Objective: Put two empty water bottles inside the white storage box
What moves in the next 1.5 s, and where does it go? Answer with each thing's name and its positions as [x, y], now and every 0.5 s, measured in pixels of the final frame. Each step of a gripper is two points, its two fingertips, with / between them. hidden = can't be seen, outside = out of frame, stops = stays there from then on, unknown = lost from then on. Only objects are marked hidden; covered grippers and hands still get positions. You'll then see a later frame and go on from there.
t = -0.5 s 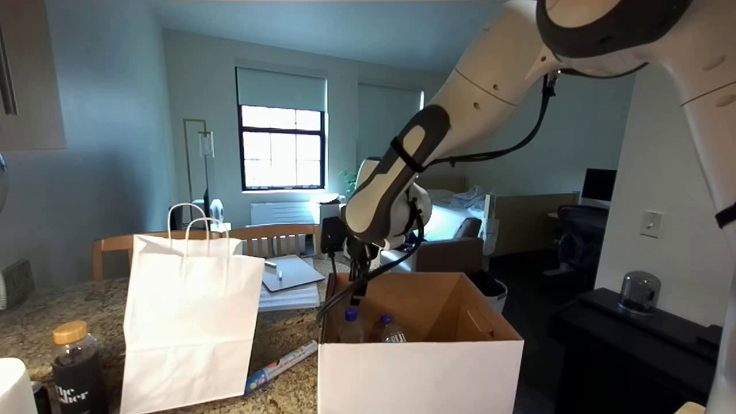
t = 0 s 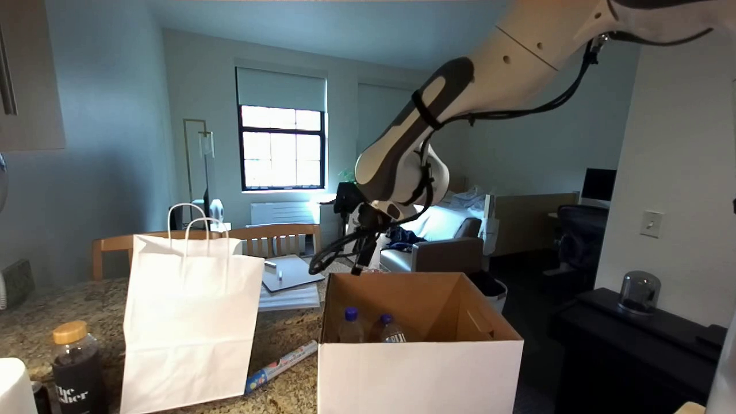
gripper: [354, 274]/[355, 255] [379, 267]/[378, 256] [392, 259]/[392, 245] [391, 259]/[391, 246]

